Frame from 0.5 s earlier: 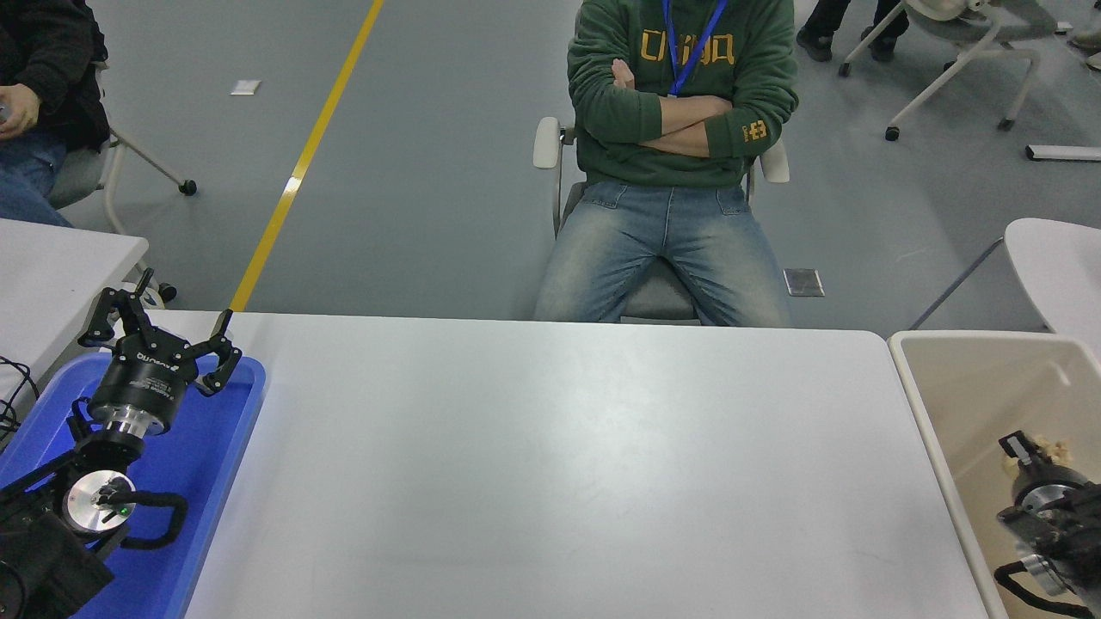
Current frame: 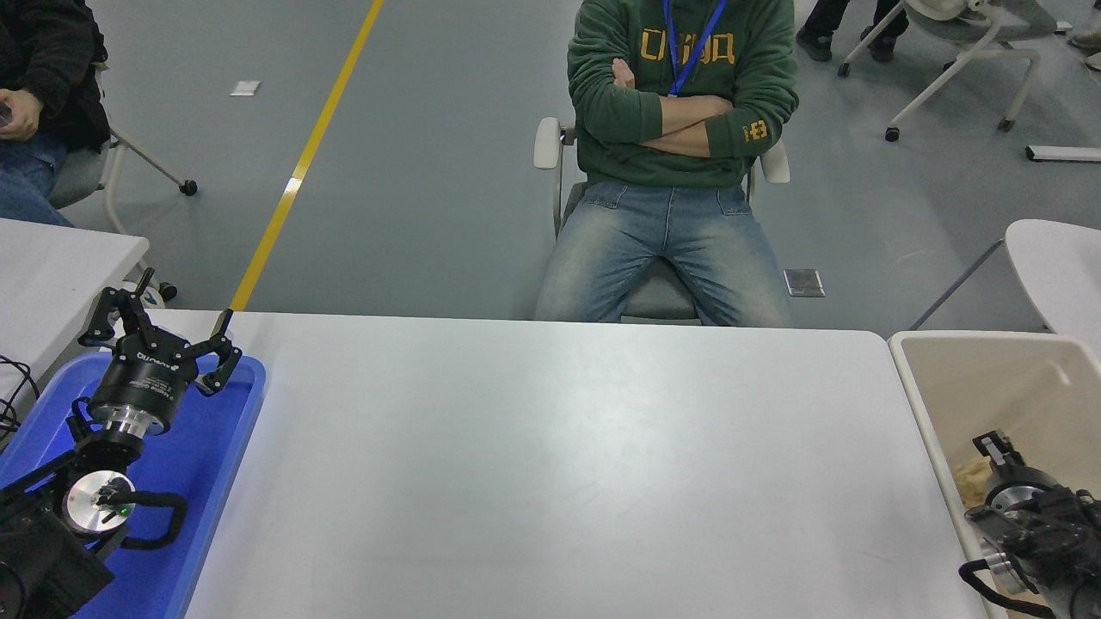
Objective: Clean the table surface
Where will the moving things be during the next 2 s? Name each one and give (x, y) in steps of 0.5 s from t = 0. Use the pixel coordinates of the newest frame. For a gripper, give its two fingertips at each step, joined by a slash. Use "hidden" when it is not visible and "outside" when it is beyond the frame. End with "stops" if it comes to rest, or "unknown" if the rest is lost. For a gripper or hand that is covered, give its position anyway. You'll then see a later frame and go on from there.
robot's right gripper: (992, 428)/(1035, 487) (1082, 396)/outside (1040, 313)/(1023, 378) (906, 280)/(862, 333) (842, 293)/(792, 338)

